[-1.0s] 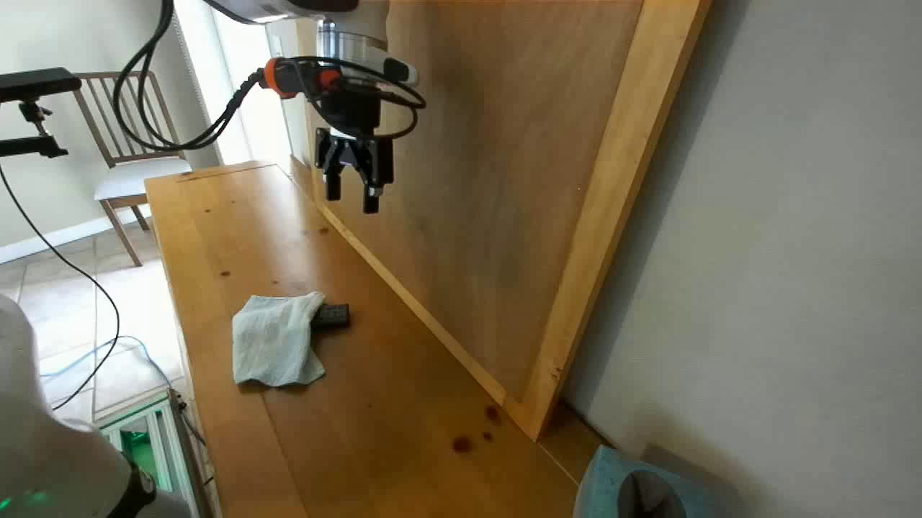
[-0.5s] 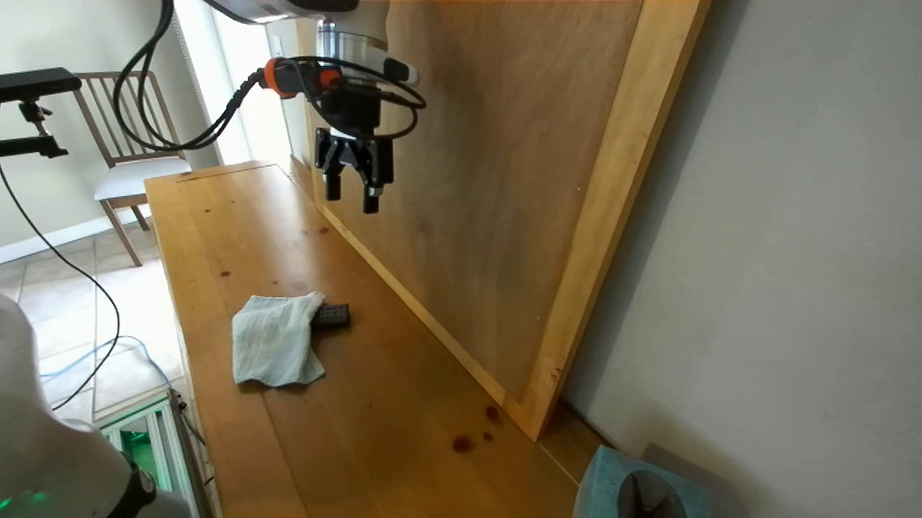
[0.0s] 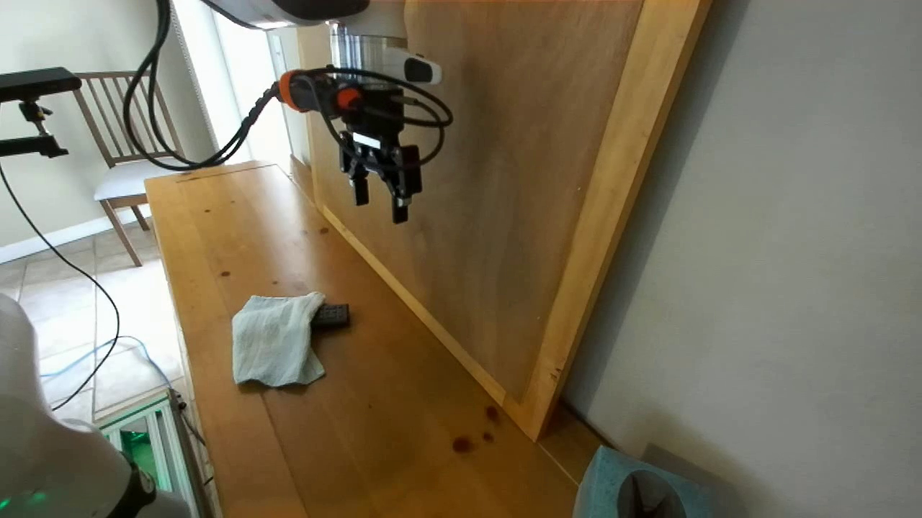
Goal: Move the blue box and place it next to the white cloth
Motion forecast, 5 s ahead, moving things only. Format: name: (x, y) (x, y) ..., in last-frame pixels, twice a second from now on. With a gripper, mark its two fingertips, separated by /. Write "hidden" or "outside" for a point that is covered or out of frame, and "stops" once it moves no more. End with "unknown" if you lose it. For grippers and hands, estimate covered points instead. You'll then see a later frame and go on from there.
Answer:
blue tissue box: (644, 498) (644, 498) (644, 498) (644, 498) (644, 498) (644, 498) (644, 498) (644, 498) (644, 498) (559, 498) (474, 499)
gripper: (400, 222)/(365, 206) (444, 281)/(396, 254) (513, 359)/(454, 337) (523, 396)/(463, 369) (536, 396)/(473, 370) (590, 432)/(517, 412) (618, 469)/(542, 448) (645, 489)/(568, 468) outside/(586, 508) outside outside

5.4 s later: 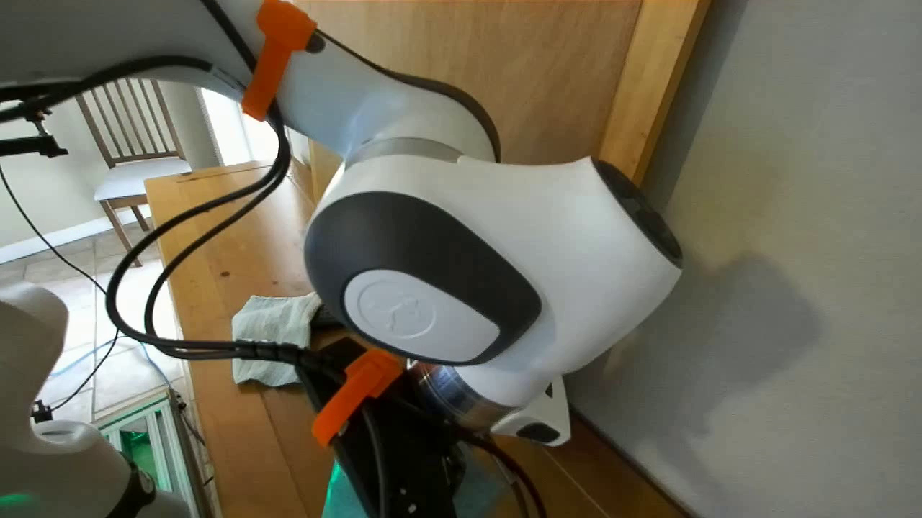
blue tissue box: (406, 499) (391, 487) (345, 457) (317, 407) (312, 350) (310, 314) (330, 308) (345, 318) (350, 330) stops
gripper: (370, 469)/(366, 462) (361, 464)/(357, 457) (310, 419)/(307, 413) (274, 384)/(270, 380) (288, 310)/(284, 306) (286, 293)/(284, 290) (313, 288)/(310, 285) (323, 303)/(320, 301) (334, 309)/(317, 298) (355, 308)/(317, 289) (332, 291)/(298, 266)

